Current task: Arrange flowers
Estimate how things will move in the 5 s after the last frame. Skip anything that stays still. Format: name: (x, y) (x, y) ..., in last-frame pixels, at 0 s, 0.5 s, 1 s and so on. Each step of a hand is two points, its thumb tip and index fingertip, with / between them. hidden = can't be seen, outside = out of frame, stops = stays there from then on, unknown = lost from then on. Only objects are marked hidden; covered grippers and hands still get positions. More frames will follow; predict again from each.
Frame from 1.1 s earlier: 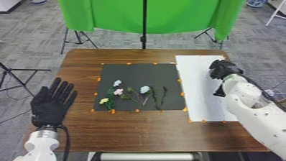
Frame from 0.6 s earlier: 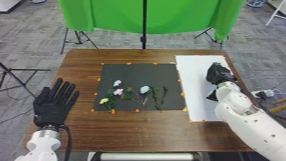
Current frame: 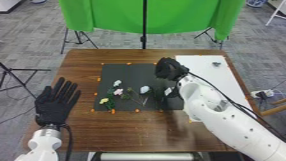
blue-gray flower head: (216, 64) (216, 64) (216, 64) hidden hidden hidden hidden hidden (176, 96) stops
left hand: (79, 92)/(76, 84) (81, 90)/(77, 83) (80, 91)/(76, 84) (80, 91)/(76, 84) (81, 92)/(77, 85) (81, 92)/(78, 85) (81, 93)/(78, 86) (82, 93)/(80, 86) (82, 94)/(78, 87) (77, 91)/(74, 84) (72, 84)/(70, 77)
right hand: (157, 76)/(157, 68) (157, 86)/(156, 80) (164, 81)/(164, 72) (208, 68)/(209, 56) (212, 71)/(210, 64) (209, 73)/(207, 69) (182, 80)/(180, 77) (171, 93)/(168, 85) (176, 89)/(173, 78) (191, 68)/(191, 58) (202, 68)/(204, 60)

